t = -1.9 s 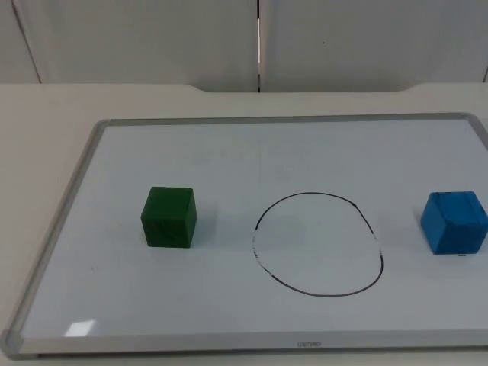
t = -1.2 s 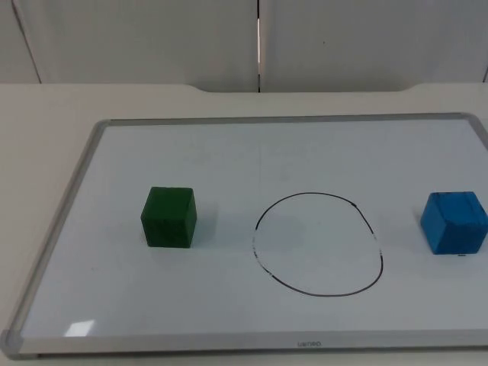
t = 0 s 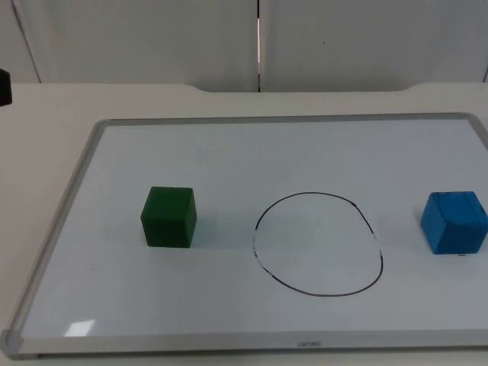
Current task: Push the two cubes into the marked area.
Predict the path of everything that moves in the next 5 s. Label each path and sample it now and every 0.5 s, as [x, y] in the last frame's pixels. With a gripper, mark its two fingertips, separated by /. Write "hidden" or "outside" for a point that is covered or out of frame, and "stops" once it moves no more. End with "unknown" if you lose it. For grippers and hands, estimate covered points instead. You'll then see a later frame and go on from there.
green cube: [169, 217] [169, 217] [169, 217] [169, 217] [169, 217] [169, 217] [169, 217] [172, 216] [185, 216] [208, 216] [211, 217]
robot's left gripper: outside [27, 99]/[27, 99] [68, 139]/[68, 139] [102, 172]/[102, 172] [123, 173]/[123, 173] [113, 194]/[113, 194] [127, 226]/[127, 226] [150, 228]/[150, 228] [160, 223]/[160, 223] [183, 219]/[183, 219] [190, 222]/[190, 222]

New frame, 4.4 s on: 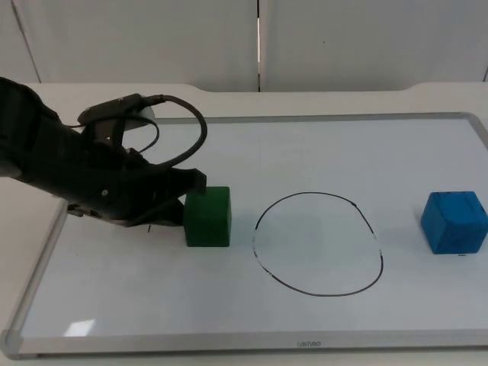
green cube: [207, 216] [210, 217] [219, 218] [229, 219] [237, 219] [252, 222] [261, 223] [268, 226] [282, 230] [292, 233] [295, 233]
robot's left gripper: [183, 219]/[183, 219] [186, 220]/[186, 220] [193, 224]/[193, 224] [205, 226]/[205, 226] [215, 220]/[215, 220] [228, 220]/[228, 220] [238, 217]/[238, 217] [245, 219]/[245, 219] [258, 226]/[258, 226] [266, 230]/[266, 230] [270, 228]/[270, 228]

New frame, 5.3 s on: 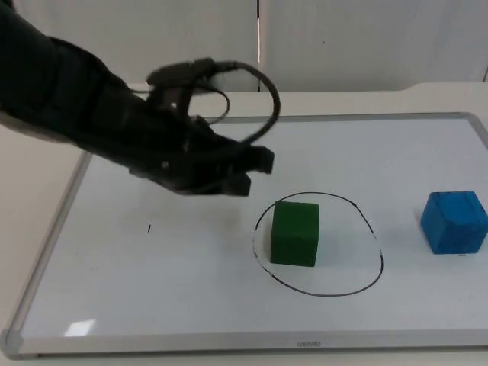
robot's left gripper: [249, 193]/[249, 193] outside outside outside outside outside outside outside outside stops

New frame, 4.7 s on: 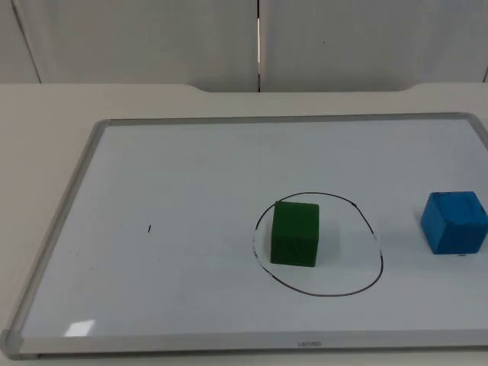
blue cube: [454, 223] [454, 223] [454, 223] [454, 223] [454, 223] [454, 223] [454, 223] [448, 223] [435, 225] [420, 226] [414, 227]
robot's right gripper: outside outside outside outside outside outside outside outside outside [479, 205]/[479, 205] [481, 223]/[481, 223]

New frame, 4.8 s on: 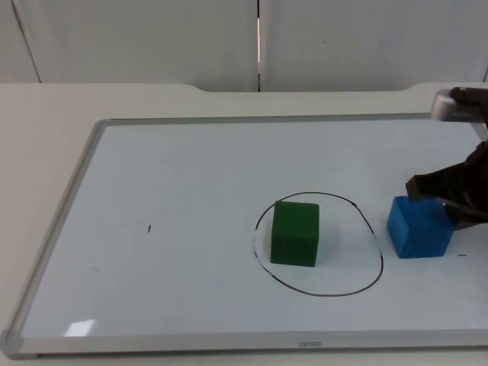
blue cube: [420, 226] [405, 228] [390, 230] [371, 234] [355, 238] [351, 239] stops
robot's right gripper: [482, 214]/[482, 214] [455, 233]/[455, 233] [444, 215]/[445, 215] [428, 216]/[428, 216] [402, 221]/[403, 221] [404, 224]/[404, 224] outside outside outside outside outside

